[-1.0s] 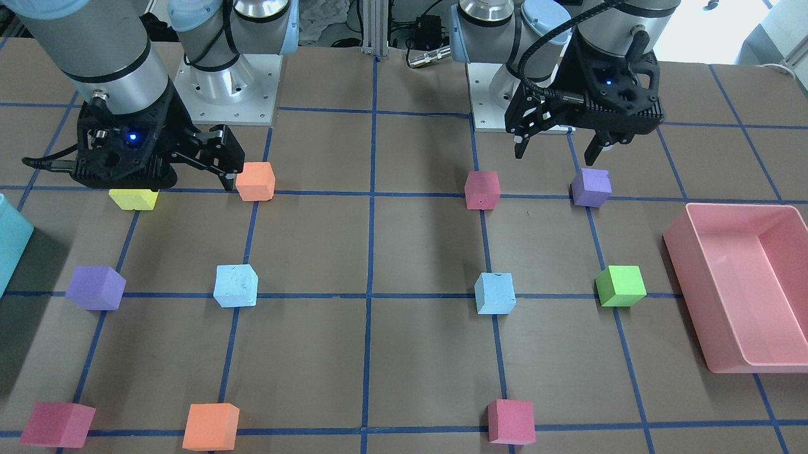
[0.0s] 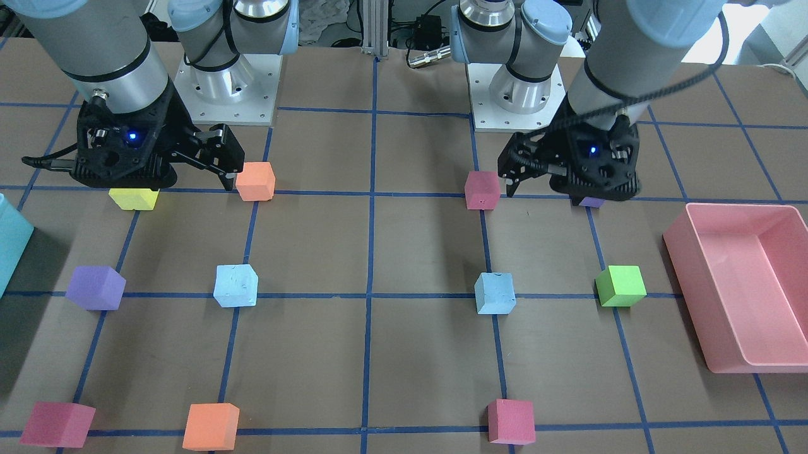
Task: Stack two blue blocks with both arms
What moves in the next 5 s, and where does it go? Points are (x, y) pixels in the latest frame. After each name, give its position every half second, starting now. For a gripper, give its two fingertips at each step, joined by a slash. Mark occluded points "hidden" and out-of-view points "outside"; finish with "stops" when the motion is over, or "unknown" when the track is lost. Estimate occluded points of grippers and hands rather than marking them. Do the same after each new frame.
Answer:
light blue block: (236, 285) (236, 285) (236, 285) (238, 285) (249, 286) (259, 286) (308, 286) (360, 286) stops
light blue block: (495, 293) (495, 293) (495, 293) (495, 293) (496, 294) (497, 296) (500, 301) (502, 307) (495, 306) (453, 293) (411, 280)
robot's left gripper: (570, 201)/(510, 193) (543, 280)/(491, 276) (523, 290)/(477, 289) (515, 287)/(472, 288) (512, 293)/(473, 294) (507, 300)/(481, 301) (513, 306)/(486, 307) (516, 315)/(491, 317) (510, 310)/(484, 311) (479, 293)/(452, 295) (413, 271)/(387, 274)
robot's right gripper: (228, 186)/(161, 186) (228, 185)/(161, 185) (230, 198)/(165, 199) (248, 285)/(194, 288) (254, 301)/(207, 304) (260, 299)/(232, 300) (335, 312)/(310, 314) (377, 298)/(352, 299) (383, 298)/(341, 301) (335, 262)/(281, 262) (265, 192)/(200, 188)

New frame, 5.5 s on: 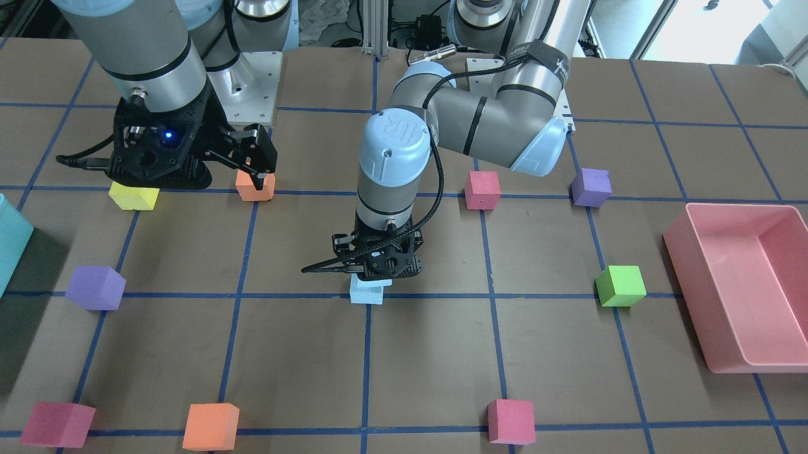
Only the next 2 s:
robot's left gripper: (385, 266)/(360, 269) (378, 272)/(353, 274) (387, 271)/(340, 274) (436, 263)/(382, 262) (542, 224)/(484, 221)
robot's right gripper: (258, 185)/(191, 182) (256, 204)/(187, 202) stops

